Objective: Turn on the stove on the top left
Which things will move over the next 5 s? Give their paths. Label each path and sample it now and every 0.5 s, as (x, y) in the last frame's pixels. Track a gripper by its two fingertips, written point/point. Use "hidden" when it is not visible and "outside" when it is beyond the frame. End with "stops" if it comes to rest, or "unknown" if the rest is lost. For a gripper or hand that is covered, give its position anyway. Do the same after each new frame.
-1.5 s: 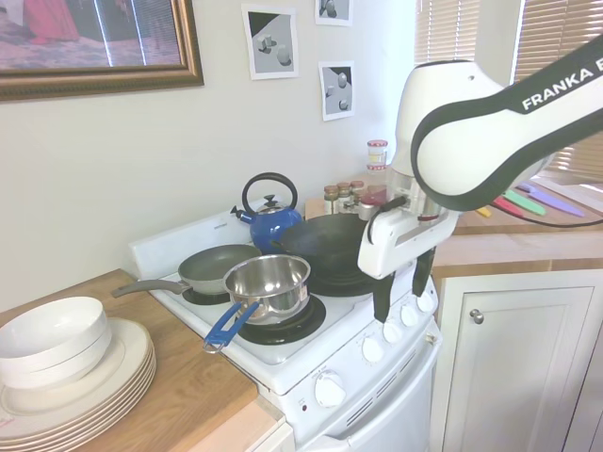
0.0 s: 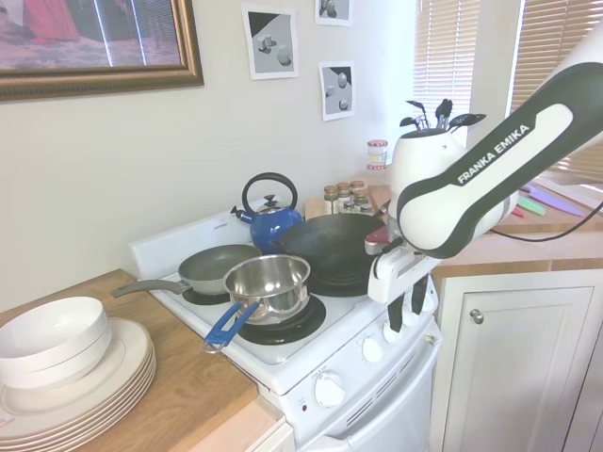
gripper: (414, 312)/(397, 327) (409, 313)/(402, 320) (406, 320)/(406, 320) (403, 325)/(403, 325) (402, 326)/(402, 326) (400, 321)/(400, 321) (399, 320)/(399, 320) (398, 321)/(398, 321) (396, 323)/(396, 323) (393, 324)/(393, 324) (387, 330)/(387, 330)

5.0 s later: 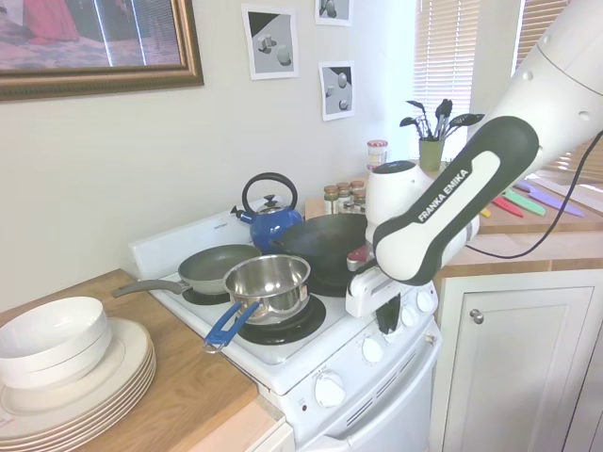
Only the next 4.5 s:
gripper: (387, 330)/(387, 330) (390, 328)/(390, 328) (390, 329)/(390, 329) (390, 333)/(390, 333) (392, 337)/(392, 337) (394, 340)/(394, 340) (393, 341)/(393, 341) (385, 331)/(385, 331) (393, 322)/(391, 323) (401, 316)/(388, 324)

